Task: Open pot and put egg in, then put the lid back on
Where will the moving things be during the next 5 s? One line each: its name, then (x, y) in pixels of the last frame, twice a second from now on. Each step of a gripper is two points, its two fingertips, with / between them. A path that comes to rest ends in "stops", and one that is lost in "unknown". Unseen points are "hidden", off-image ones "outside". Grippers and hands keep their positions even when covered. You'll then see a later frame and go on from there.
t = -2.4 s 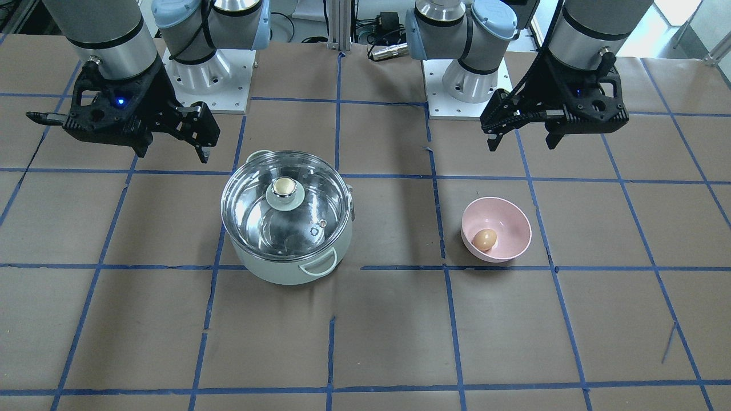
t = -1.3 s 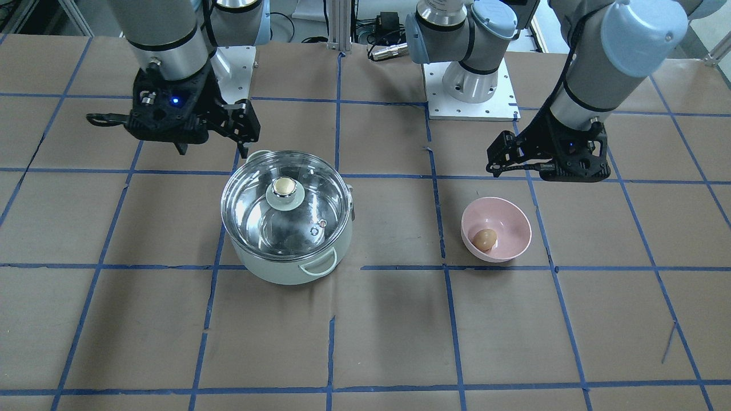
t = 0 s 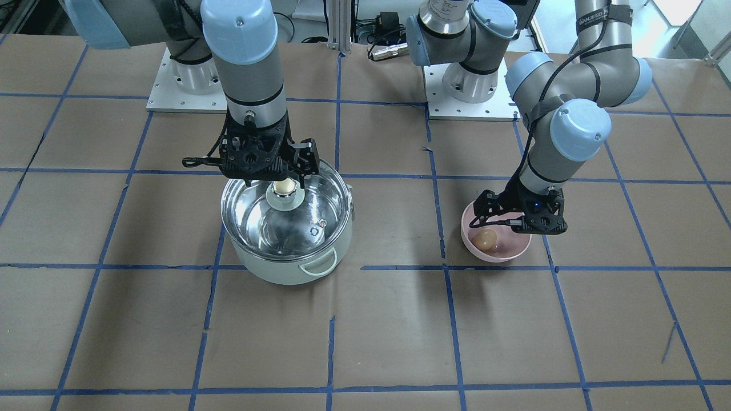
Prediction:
glass pot lid: (286, 204) (283, 206) (281, 207) (262, 208) (222, 209) (196, 211) (182, 213) (178, 213) (176, 212) (174, 203) (173, 193)
robot's left gripper: (521, 225)/(482, 224) (519, 233)/(479, 229) (514, 233)/(476, 222) (513, 236)/(475, 220) (511, 237)/(475, 218) (510, 239)/(476, 218) (508, 241)/(476, 218) (507, 244)/(476, 219) (506, 247)/(476, 222) (503, 251)/(474, 226) (500, 249)/(476, 229)
robot's right gripper: (300, 189)/(253, 187) (295, 192)/(261, 190) (291, 196)/(266, 195) (283, 191)/(255, 190) (240, 197)/(211, 195) (196, 202)/(166, 203) (189, 201)/(159, 203) (187, 201)/(157, 203) (182, 189)/(151, 191) (180, 176)/(149, 178) (182, 178)/(151, 179)

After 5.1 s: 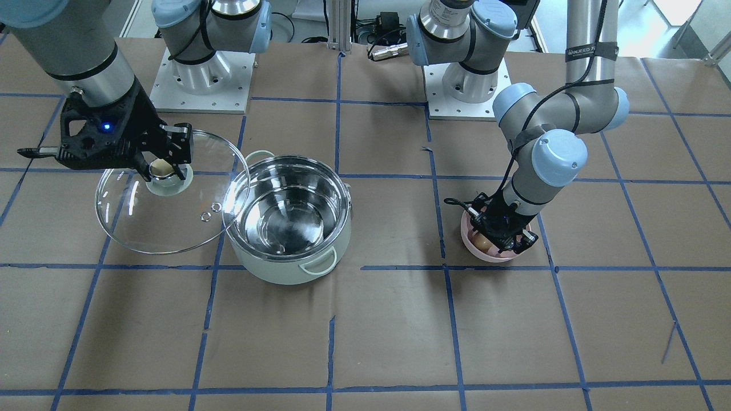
brown egg: (483, 240) (485, 241) (487, 242) (491, 241) (480, 235) (460, 229) (412, 220) (363, 211) (331, 207) (324, 212) (322, 220)
robot's left gripper: (500, 249)/(476, 229) (495, 246)/(479, 233) (496, 246)/(481, 233) (501, 246)/(485, 233) (506, 240)/(487, 228) (475, 232)/(452, 223) (407, 216)/(383, 210) (354, 206)/(330, 203) (335, 212)/(311, 210) stops

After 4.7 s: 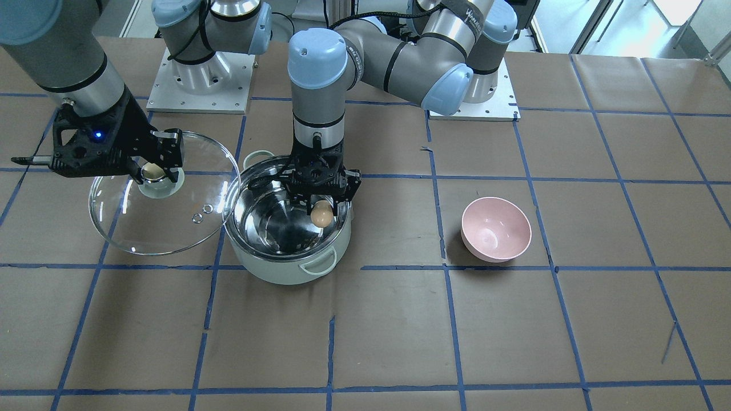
glass pot lid: (164, 193) (164, 193) (164, 193) (164, 193) (164, 193) (165, 193) (165, 193) (166, 193) (211, 198) (259, 203) (285, 205)
brown egg: (322, 213) (323, 223) (323, 232) stops
robot's left gripper: (333, 214)/(311, 213) (335, 216)/(312, 215) (343, 214)/(307, 212) (400, 202)/(353, 200) (476, 163)/(426, 162) (534, 125)/(479, 123) (547, 120)/(491, 118) (552, 128)/(496, 127) stops
robot's right gripper: (173, 180)/(143, 182) (173, 180)/(143, 182) (173, 180)/(142, 182) (173, 180)/(143, 182) (173, 180)/(143, 182) (172, 179)/(142, 181) (173, 179)/(142, 181) (174, 180)/(144, 181) (190, 177)/(160, 178) (270, 189)/(241, 190) (300, 192)/(273, 193)

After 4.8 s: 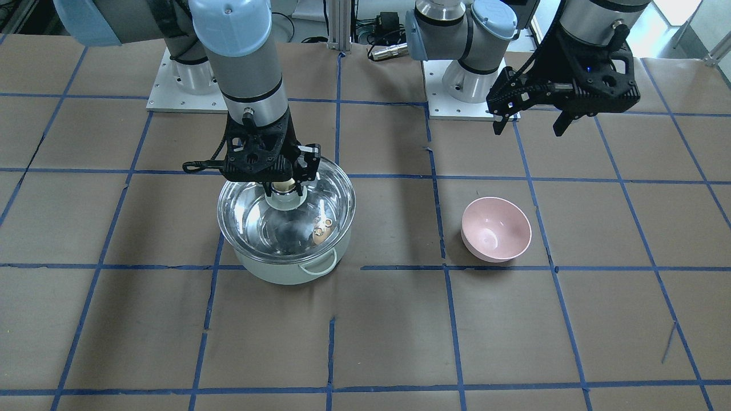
robot's right gripper: (298, 192)/(270, 193) (294, 191)/(268, 192) (292, 189)/(267, 190) (294, 188)/(269, 189) (294, 188)/(268, 189) (295, 188)/(269, 189) (298, 187)/(266, 188) (295, 193)/(258, 194) (243, 195)/(188, 193) (204, 167)/(146, 164) (203, 157)/(145, 153)

